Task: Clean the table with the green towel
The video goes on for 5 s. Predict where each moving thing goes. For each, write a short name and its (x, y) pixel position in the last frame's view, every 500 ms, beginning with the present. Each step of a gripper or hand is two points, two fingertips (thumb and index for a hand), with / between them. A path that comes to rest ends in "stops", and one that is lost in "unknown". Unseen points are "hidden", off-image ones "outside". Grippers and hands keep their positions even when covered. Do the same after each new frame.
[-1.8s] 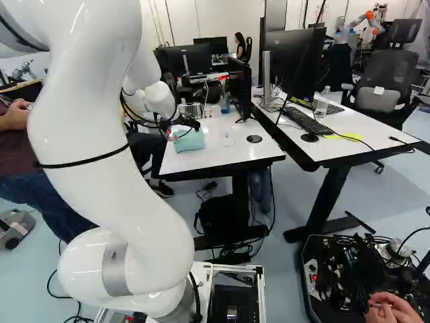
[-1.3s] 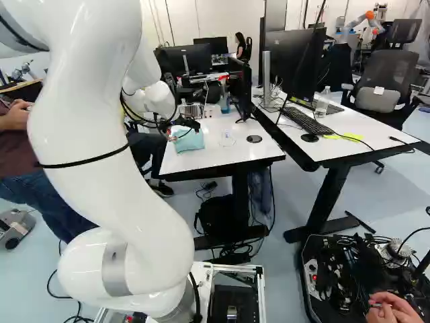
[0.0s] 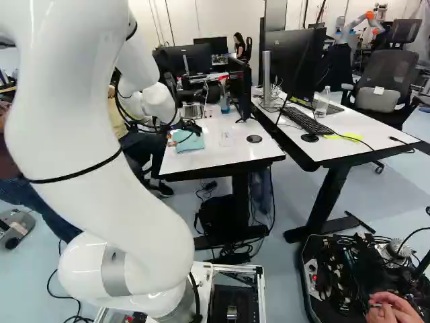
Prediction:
robot's right gripper: (174, 138)/(200, 137) (180, 133)/(204, 133) (185, 128)/(208, 129) (188, 125)/(210, 126) (187, 126)/(209, 126) (181, 130)/(204, 130) (175, 134)/(200, 134) (175, 134)/(200, 134) (181, 134)/(205, 134) (179, 135)/(203, 135) (172, 138)/(197, 137)

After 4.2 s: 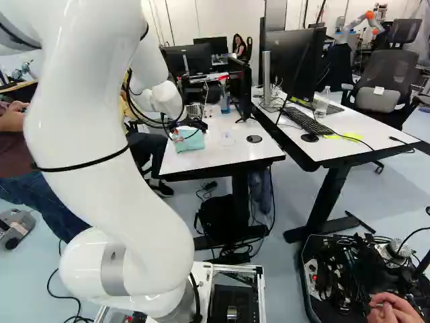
robot's right gripper: (181, 134)/(205, 134) (175, 136)/(200, 136) (171, 138)/(197, 138) (169, 138)/(195, 137) (168, 137)/(194, 136) (172, 148)/(198, 149) (165, 155)/(194, 158) (167, 150)/(195, 153) (174, 142)/(201, 141) (176, 142)/(201, 135) (172, 141)/(197, 135)

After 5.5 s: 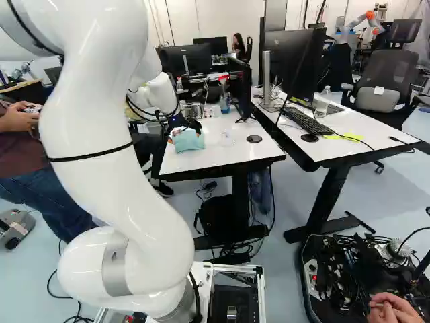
human hand on the left: (32, 105)/(40, 116) (32, 105)/(41, 116) (31, 105)/(41, 116) (31, 105)/(42, 117) (30, 106)/(42, 117) (30, 105)/(42, 117) (30, 105)/(42, 117) (40, 116)/(47, 128) outside outside outside

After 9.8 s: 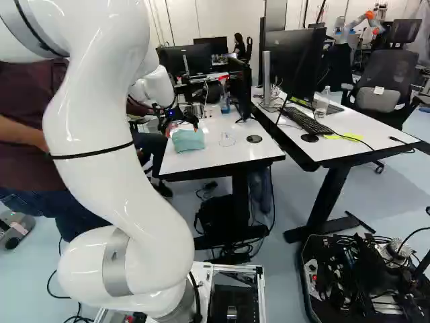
robot's right gripper: (173, 137)/(197, 132) (173, 137)/(197, 132) (173, 137)/(197, 132) (170, 143)/(195, 138) (165, 153)/(192, 147) (167, 143)/(194, 137) (169, 134)/(195, 129) (165, 135)/(191, 130) (175, 133)/(199, 129) (176, 140)/(201, 138) (177, 137)/(201, 135)

